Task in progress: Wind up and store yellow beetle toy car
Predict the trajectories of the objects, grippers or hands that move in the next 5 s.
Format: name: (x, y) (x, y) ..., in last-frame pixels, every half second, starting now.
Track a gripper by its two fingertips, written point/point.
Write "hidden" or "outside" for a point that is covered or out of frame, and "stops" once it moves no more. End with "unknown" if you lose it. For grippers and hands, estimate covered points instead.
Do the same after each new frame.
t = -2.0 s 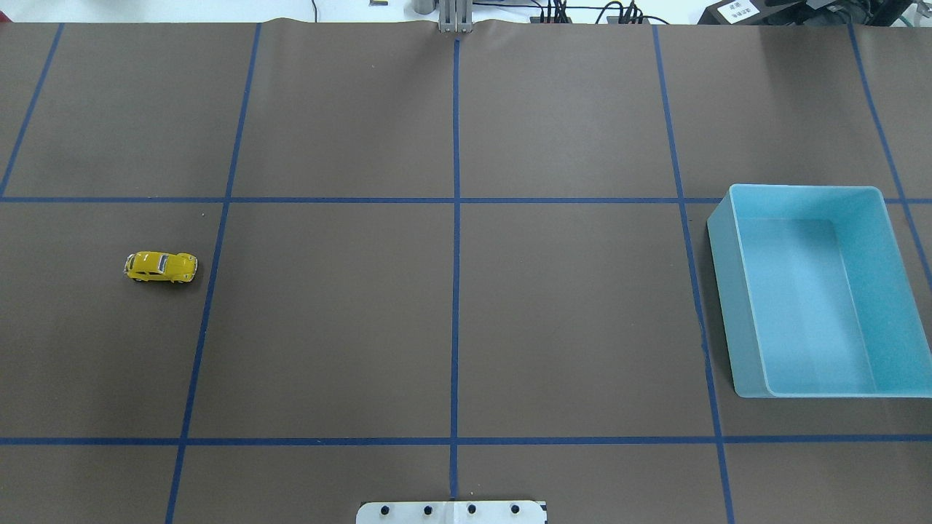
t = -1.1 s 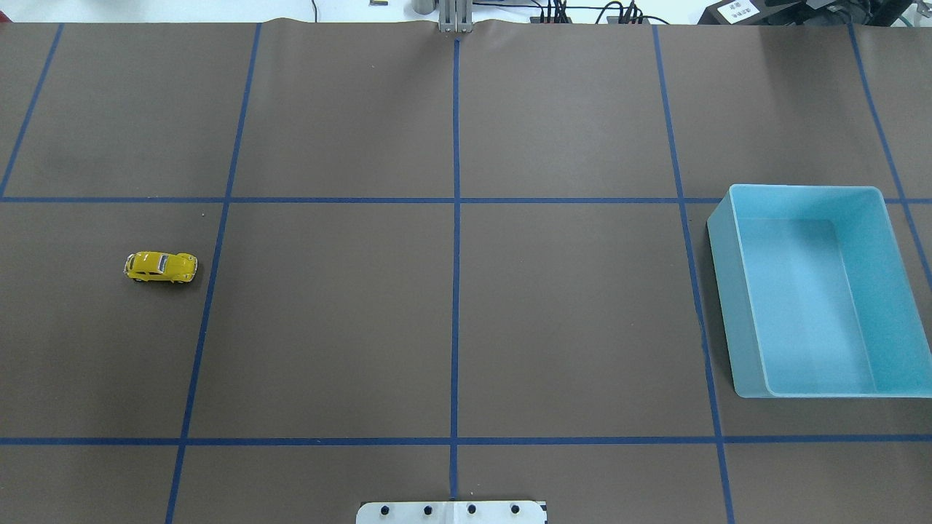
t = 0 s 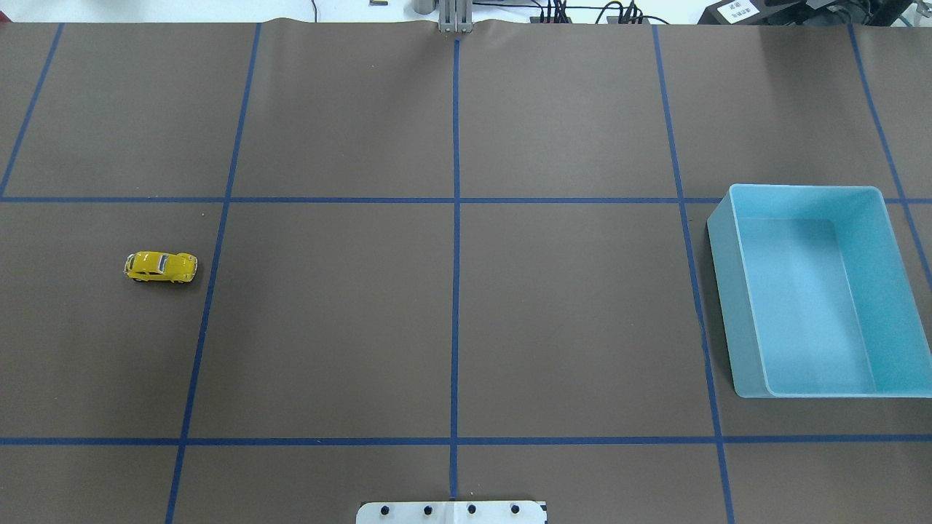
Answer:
robot's left gripper: outside outside (111, 208)/(125, 264) (151, 228)/(144, 284) (154, 234)/(145, 288) (155, 229)/(147, 280) (168, 229)/(160, 278) (169, 234)/(161, 282) (171, 240)/(162, 288) stops

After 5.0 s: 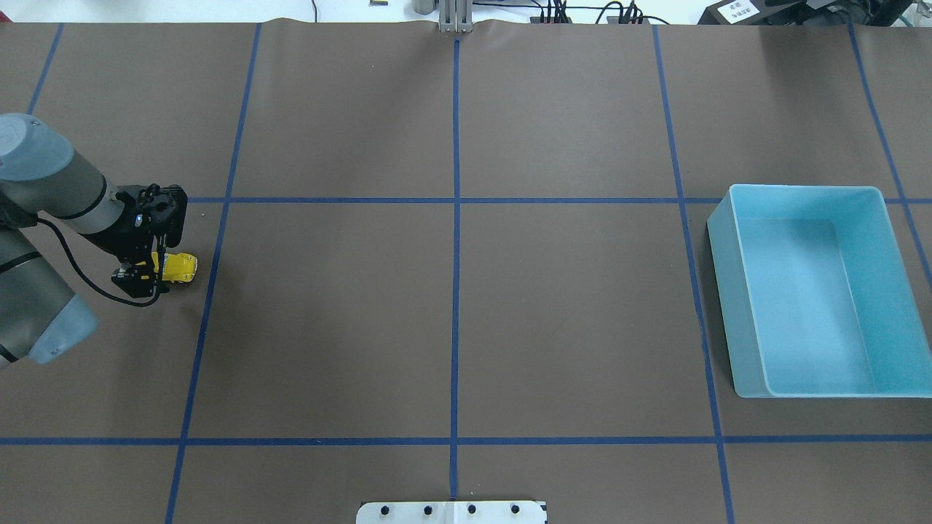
yellow beetle toy car: (162, 266) (162, 266) (163, 268) (165, 269) (166, 269) (167, 268) (170, 269) (171, 270) (165, 271) (156, 277) (137, 285)
robot's left gripper: (174, 243)/(165, 290) (175, 246)/(166, 291) (175, 257)/(170, 285) (180, 263)/(174, 288) (180, 259)/(174, 284) (180, 261)/(174, 286) (186, 260)/(180, 286) (186, 261)/(180, 287) (181, 263)/(175, 288) (173, 267)/(166, 293) (151, 277)/(144, 303)

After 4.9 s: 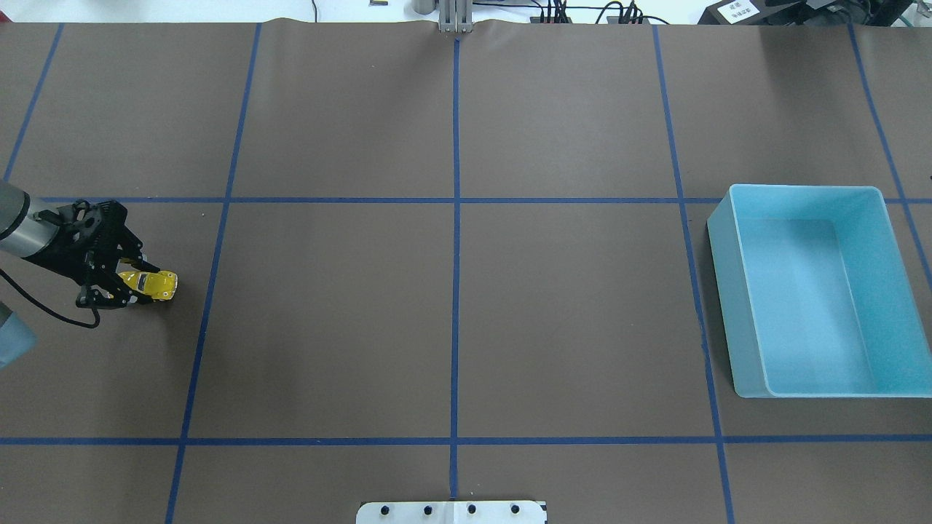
yellow beetle toy car: (143, 284) (119, 287) (100, 288) (87, 291) (66, 299) (137, 300) (242, 298) (384, 295) (405, 295) stops
robot's left gripper: (157, 275)/(150, 301) (132, 279)/(125, 305) (110, 278)/(102, 303) (88, 286)/(80, 311) (70, 289)/(61, 315) (56, 269)/(39, 319) (55, 263)/(38, 313) (57, 240)/(50, 287) (73, 209)/(83, 245) (33, 164)/(66, 192) outside
robot's right gripper: (931, 188)/outside outside outside outside outside outside outside outside outside (892, 173)/outside (756, 168)/(801, 142)

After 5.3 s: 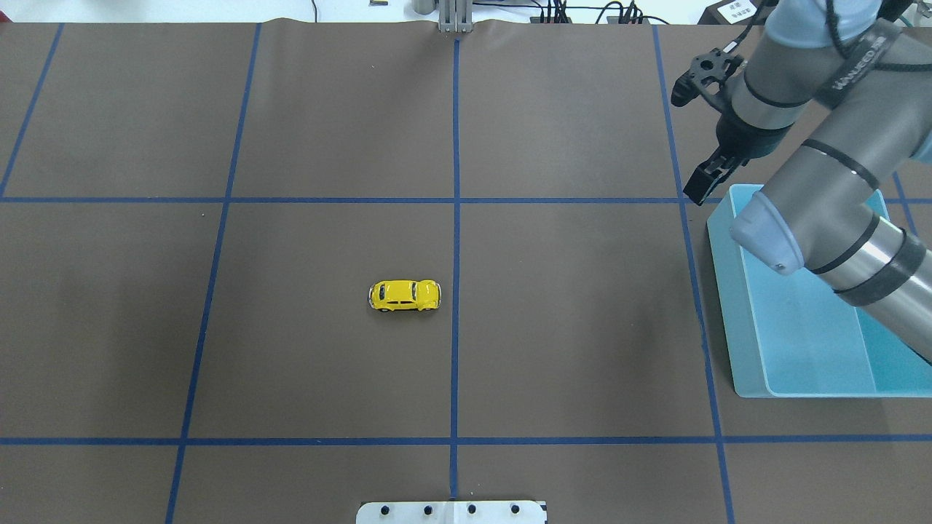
yellow beetle toy car: (405, 295) (405, 295) (405, 295) (405, 295) (405, 295) (405, 295) (405, 295) (405, 295) (405, 295) (409, 295) (424, 293)
robot's right gripper: (693, 202)/(732, 166) (600, 221)/(635, 177) (508, 267)/(541, 221) (476, 278)/(500, 228) (430, 293)/(452, 243) (402, 312)/(420, 262) (397, 328)/(413, 276) (395, 330)/(410, 279) (391, 324)/(407, 272) (388, 320)/(403, 269) (385, 309)/(395, 277)

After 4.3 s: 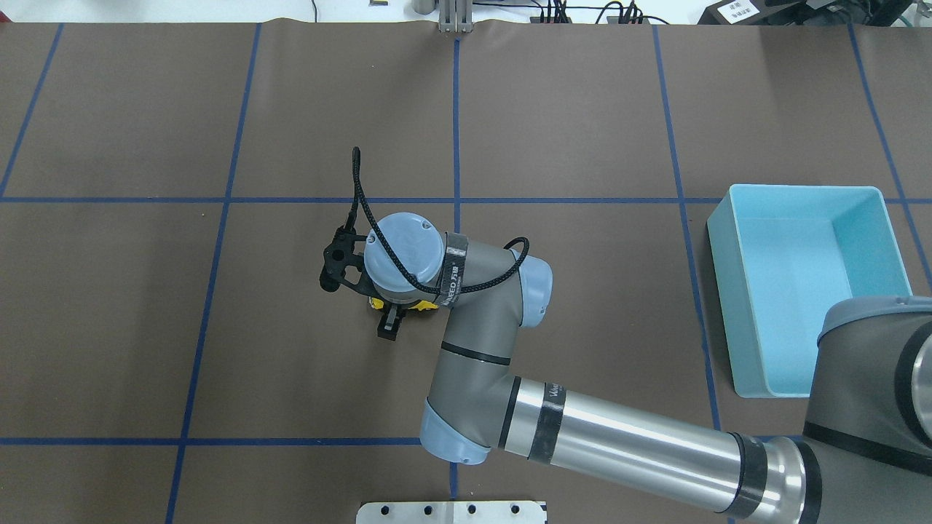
yellow beetle toy car: (405, 295) (419, 293) (434, 291) (491, 277) (644, 240) (756, 243) (794, 264) (803, 279) (794, 281) stops
robot's right gripper: (391, 321)/(407, 271) (385, 313)/(397, 273) (384, 309)/(393, 283) (461, 290)/(473, 262) (625, 237)/(634, 210) (741, 254)/(743, 226) (785, 281)/(780, 255) (794, 291)/(790, 267) (786, 296)/(784, 268) (867, 267)/(877, 219) outside

